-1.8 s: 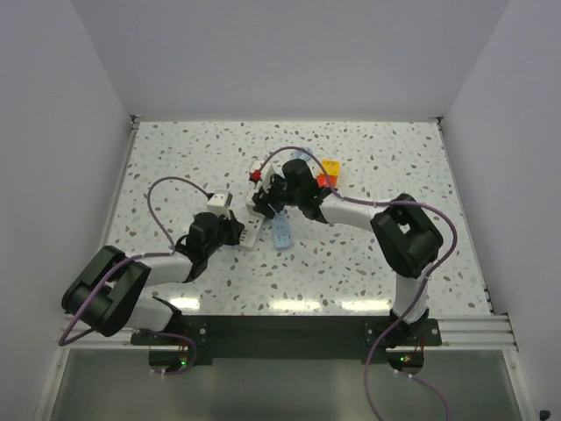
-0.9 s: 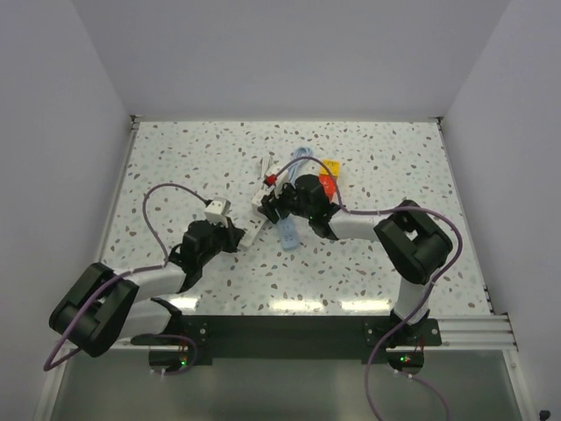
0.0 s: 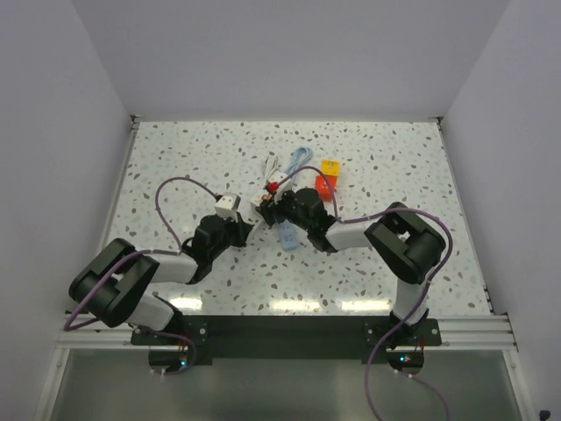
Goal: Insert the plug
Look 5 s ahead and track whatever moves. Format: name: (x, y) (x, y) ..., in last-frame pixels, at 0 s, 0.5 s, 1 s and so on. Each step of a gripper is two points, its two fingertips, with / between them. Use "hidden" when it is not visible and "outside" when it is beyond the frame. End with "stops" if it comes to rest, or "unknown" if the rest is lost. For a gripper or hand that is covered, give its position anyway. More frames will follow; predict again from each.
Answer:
robot's right gripper: (259, 210)/(271, 197) (258, 211)/(271, 199) (258, 213)/(271, 201) (256, 214)/(270, 203) (256, 215)/(271, 205) (255, 215)/(271, 207) (257, 217)/(272, 209) (256, 217)/(272, 209) (250, 212)/(266, 204) (251, 216)/(270, 205) (250, 228)/(274, 208)

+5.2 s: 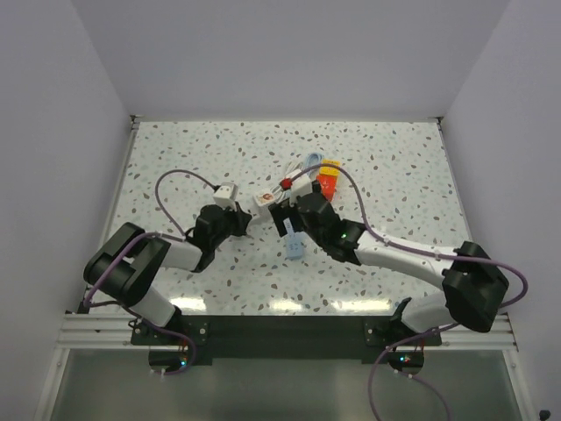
white power strip: (252, 217) (246, 202) (244, 196) stops
white cube plug: (264, 203) (260, 189) stops
red cube plug: (325, 187) (325, 189) (325, 189) (324, 189) (311, 191) (288, 220) (287, 240) (287, 246) (290, 248) (291, 245) (290, 235)
robot's left gripper: (250, 215)/(250, 215) (245, 198)/(245, 198) (239, 194)/(240, 194) (216, 194)/(236, 193) (227, 205)/(245, 209) (261, 216)/(273, 231) (274, 227)/(281, 249) (283, 236)/(287, 257) (287, 240)/(290, 258) (286, 240)/(292, 256) (285, 243)/(294, 256)
robot's right gripper: (277, 215)/(304, 200) (320, 196)/(350, 191) (315, 193)/(343, 189) (316, 186)/(333, 185) (309, 194)/(326, 187) (283, 226)/(287, 209) (287, 250)/(281, 232) (287, 258)/(280, 240) (287, 256)/(283, 240) (286, 254)/(284, 237) (280, 229)/(290, 209)

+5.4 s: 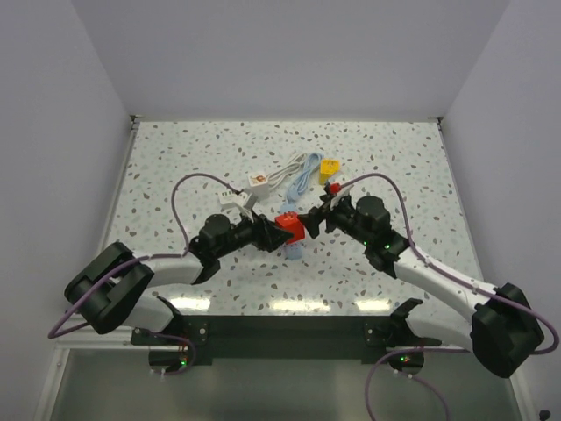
red cube plug: (290, 227) (287, 218) (288, 215) (288, 218) (287, 217) (288, 217) (295, 213) (302, 198) (296, 177) (295, 193) (296, 210)
robot's left gripper: (281, 225)/(293, 233) (280, 209)/(288, 211) (283, 217)/(287, 215) (285, 225)/(287, 221) (284, 224)/(286, 220) (284, 224)/(286, 219) (289, 226)/(291, 224) (277, 232)/(281, 230) (253, 216)/(266, 228) (240, 219)/(259, 231) (234, 219)/(255, 230)
robot's right gripper: (298, 216)/(319, 198) (292, 233)/(312, 211) (280, 232)/(301, 207) (274, 228)/(296, 204) (275, 227)/(296, 204) (277, 226)/(293, 208) (284, 227)/(300, 209) (297, 209)/(316, 195) (292, 183)/(308, 172) (289, 197)/(303, 190) (291, 213)/(305, 208)

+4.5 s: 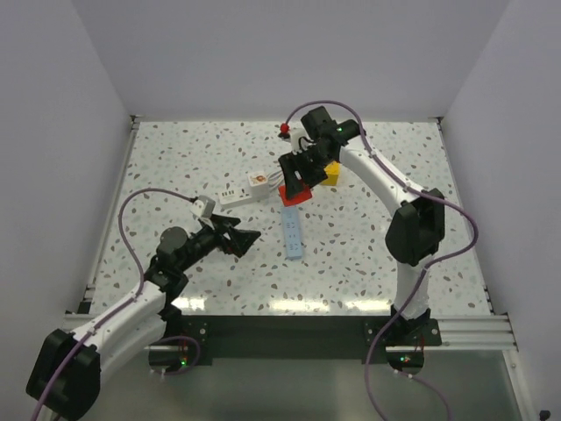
red cube plug: (295, 192) (296, 209) (300, 214) (296, 218) stops
robot's right gripper: (289, 198)/(303, 190) (291, 213)/(305, 208) (294, 218)/(309, 213) (290, 222)/(305, 216) stops

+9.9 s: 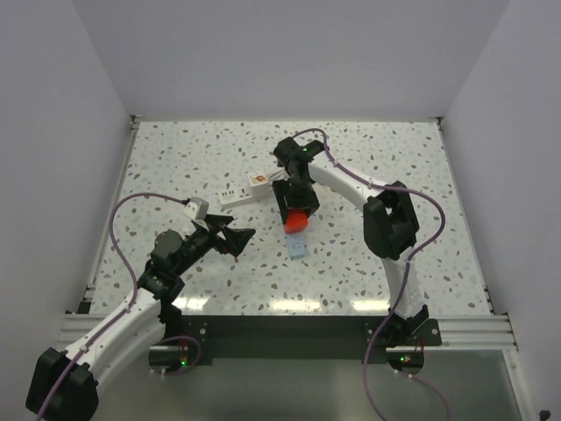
red cube plug: (295, 220) (295, 221) (295, 221) (294, 221) (293, 221) (293, 221) (293, 221) (293, 221) (287, 215) (281, 209) (280, 207)
light blue power strip: (294, 230) (294, 230) (294, 230) (294, 230) (294, 230) (294, 230) (294, 230) (294, 230) (288, 224) (283, 217) (282, 215)
robot's left gripper: (233, 217)/(254, 229) (232, 217)/(253, 229) (231, 217)/(253, 228) (231, 216)/(252, 227) (230, 216)/(252, 227) (230, 216)/(252, 226) (229, 217)/(251, 227) (228, 217)/(250, 227) (220, 215)/(245, 222) stops
robot's right gripper: (286, 222)/(305, 218) (286, 224)/(304, 220) (286, 224)/(304, 219) (284, 222)/(303, 218) (284, 223)/(303, 218) (284, 223)/(302, 218) (283, 223)/(301, 218) (282, 221)/(300, 217) (277, 212)/(295, 209) (269, 203)/(288, 199) (263, 202)/(289, 195)

